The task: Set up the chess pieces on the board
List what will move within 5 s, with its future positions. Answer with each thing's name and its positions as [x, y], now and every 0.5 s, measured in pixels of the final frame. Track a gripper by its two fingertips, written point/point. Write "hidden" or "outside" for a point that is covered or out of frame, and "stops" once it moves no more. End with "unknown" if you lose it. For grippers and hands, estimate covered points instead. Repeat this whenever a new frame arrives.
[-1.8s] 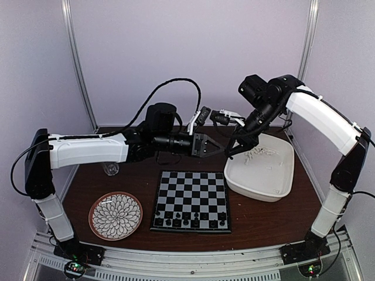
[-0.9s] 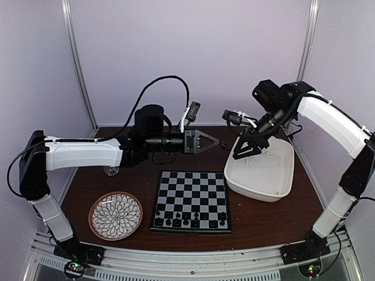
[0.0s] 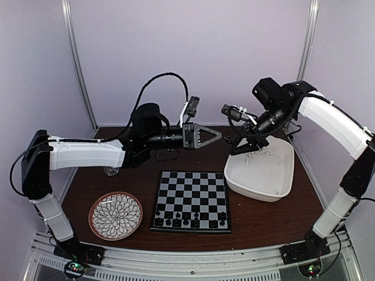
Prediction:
black chess bishop: [227, 139] [227, 140] [216, 156] [209, 197] [205, 213] [206, 219] [205, 221] stops
black chess pawn: hidden hidden [238, 154] [246, 153] stops
left gripper: [222, 135]/[222, 138] [223, 136]/[223, 139] [213, 151]/[213, 154] [210, 193]/[207, 196] [208, 210]/[204, 212] [208, 217]/[203, 218] [207, 219]/[203, 220] stops
right gripper: [230, 152]/[231, 155] [230, 150]/[232, 153] [238, 156]/[240, 159] [246, 155]/[248, 158] [247, 155]/[250, 159] stops

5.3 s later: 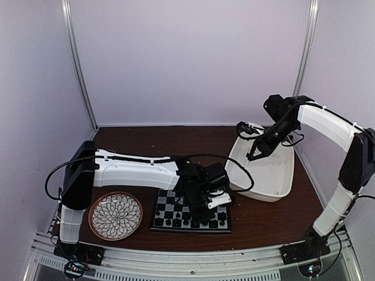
black chess pawn: [248, 156] [248, 155] [247, 154] [247, 153] [240, 139] [232, 149] stops
left gripper: [208, 221]/[202, 222] [206, 217]/[198, 219] [204, 212]/[195, 215] [202, 207]/[192, 211] [211, 141]/[209, 144] [226, 143]/[226, 147] [232, 148]/[231, 151] [233, 147]/[232, 151] [232, 148]/[232, 151] [231, 150]/[231, 152] [229, 148]/[228, 151]
right gripper: [247, 157]/[250, 161] [247, 156]/[249, 160] [246, 155]/[249, 159] [246, 154]/[248, 157] [240, 141]/[242, 144] [232, 151]/[234, 155] [231, 153]/[233, 157] [230, 154]/[232, 158] [230, 154]/[232, 158] [230, 155]/[233, 159] [231, 152]/[234, 156]

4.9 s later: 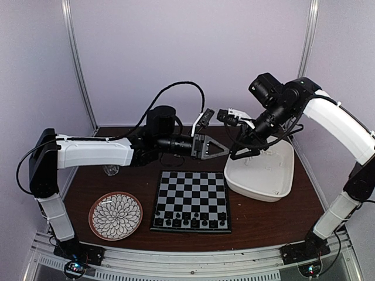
black chess pawn: [231, 152] [224, 136] [222, 128] [221, 128] [223, 133] [228, 155] [220, 198] [213, 212] [213, 214] [214, 216] [214, 217]
left gripper: [230, 150]/[229, 153] [222, 134]/[222, 137] [221, 128]/[221, 131] [220, 128]/[220, 131] [213, 129]/[213, 133] [189, 135]/[188, 139] [163, 139]/[161, 143] [158, 142]/[156, 146] [158, 143]/[157, 147] [159, 145]/[158, 149] [159, 147]/[158, 151]
right gripper: [230, 156]/[233, 160] [238, 126]/[240, 128] [222, 127]/[223, 130] [221, 127]/[222, 131] [223, 132]/[225, 135] [228, 153]/[231, 155] [218, 196]/[223, 197] [211, 210]/[216, 210] [211, 212]/[216, 212] [212, 214]/[216, 214] [211, 215]/[216, 215]

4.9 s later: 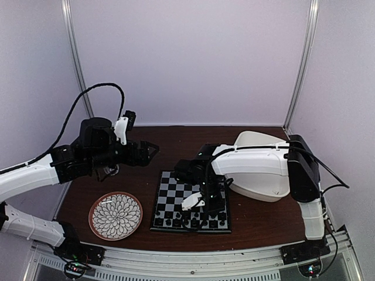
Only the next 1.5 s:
left gripper: [159, 147]/[158, 151] [159, 147]/[158, 151] [159, 150]/[157, 154] [147, 141]/[144, 152]
right gripper: [212, 215]/[216, 215] [211, 215]/[217, 215] [221, 171]/[225, 173] [262, 120]/[264, 123]

